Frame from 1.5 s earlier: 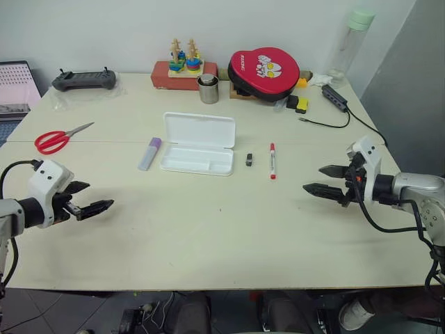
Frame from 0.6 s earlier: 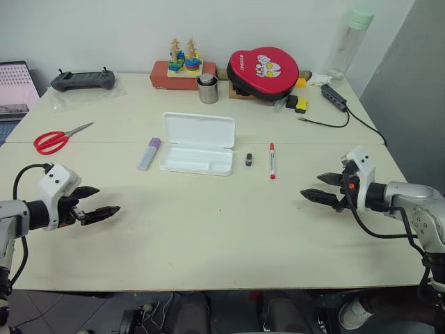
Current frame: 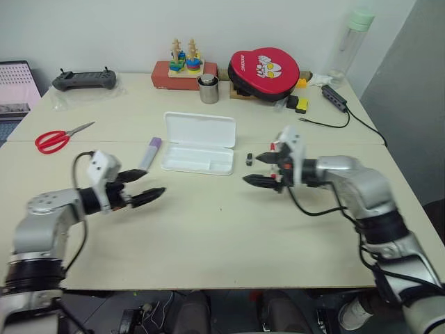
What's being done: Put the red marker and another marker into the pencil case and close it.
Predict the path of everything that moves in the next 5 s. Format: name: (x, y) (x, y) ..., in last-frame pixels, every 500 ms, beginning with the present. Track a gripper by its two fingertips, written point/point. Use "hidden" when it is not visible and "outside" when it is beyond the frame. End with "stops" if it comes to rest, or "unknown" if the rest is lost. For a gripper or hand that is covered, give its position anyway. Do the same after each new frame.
white plastic pencil case: (198, 144) (198, 144) (198, 145) (199, 147) (200, 153) (200, 175) (202, 175) (196, 176) (196, 176) (190, 178) (193, 177)
red and white marker: (273, 161) (273, 161) (273, 161) (273, 161) (273, 161) (273, 161) hidden (269, 161) (273, 159) (267, 101) (227, 127)
small black pencil sharpener: (249, 159) (249, 159) (249, 159) (249, 159) (249, 159) (249, 159) (250, 159) (245, 159) (245, 159) (240, 160) hidden
left gripper: (148, 172)/(166, 189) (158, 164)/(179, 178) (168, 156)/(191, 167) (165, 153)/(189, 164) (159, 159)/(183, 172) (155, 160)/(178, 175) (204, 161)/(222, 182) (232, 153)/(249, 176) (230, 150)/(248, 170) (200, 141)/(220, 161) (155, 154)/(179, 168)
right gripper: (255, 157)/(243, 178) (238, 162)/(228, 181) (221, 167)/(214, 183) (214, 174)/(210, 183) (212, 180)/(210, 185) (216, 202)/(216, 207) (250, 157)/(239, 174) (281, 154)/(261, 159) (277, 164)/(269, 166) (277, 110)/(268, 113) (232, 120)/(227, 136)

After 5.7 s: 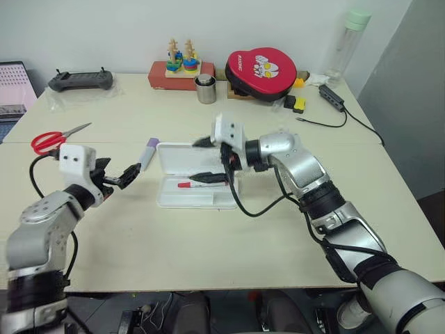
purple highlighter: (147, 154) (150, 153) (147, 152) (157, 134) (178, 164) (184, 197) (186, 197) (184, 198) (183, 199) stops
small black pencil sharpener: hidden (250, 159) (249, 159) (249, 159) (250, 159) (250, 159) (250, 159) (247, 159) (245, 159) (247, 159) (257, 127)
left gripper: (111, 159)/(141, 164) (134, 164)/(161, 168) (137, 159)/(156, 160) (146, 140)/(160, 144) (168, 162)/(175, 174) (178, 190)/(178, 205) (199, 166)/(203, 191) (218, 127)/(232, 151) (223, 114)/(242, 134) (224, 115)/(243, 134) (206, 122)/(223, 143)
right gripper: (192, 144)/(188, 177) (198, 99)/(183, 132) (208, 98)/(190, 129) (226, 101)/(210, 132) (247, 111)/(234, 142) (250, 122)/(238, 153) (265, 131)/(249, 155) (267, 136)/(249, 152) (256, 148)/(241, 160) (251, 156)/(244, 162) (261, 129)/(257, 133)

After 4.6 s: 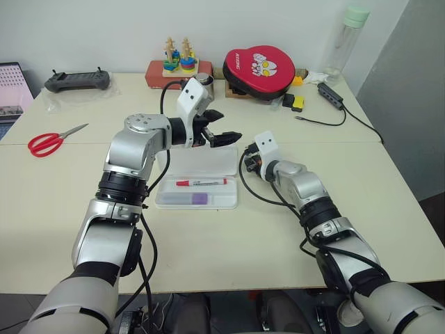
white plastic pencil case: (197, 177) (193, 178) (194, 177) (199, 175) (199, 175) (199, 175) (199, 175) (199, 175) (197, 182) (198, 189) (200, 191)
small black pencil sharpener: (248, 159) (259, 119) (244, 140) (219, 192) (223, 199) (223, 200) (223, 200) (223, 200) (222, 201) hidden hidden
left gripper: (225, 115)/(243, 134) (201, 124)/(218, 146) (181, 144)/(196, 170) (167, 167)/(180, 195) (166, 163)/(180, 191) (149, 143)/(170, 163) (141, 140)/(165, 157) (145, 142)/(166, 162) (146, 139)/(167, 160) (143, 140)/(166, 159) (140, 144)/(165, 156)
right gripper: (250, 157)/(245, 162) (264, 121)/(259, 126) (249, 141)/(245, 146) (223, 190)/(221, 195) (229, 185)/(224, 200) (223, 148)/(219, 159) (213, 159)/(211, 162) (220, 148)/(218, 151) (214, 145)/(212, 148) (214, 169)/(212, 172) (236, 156)/(234, 161)

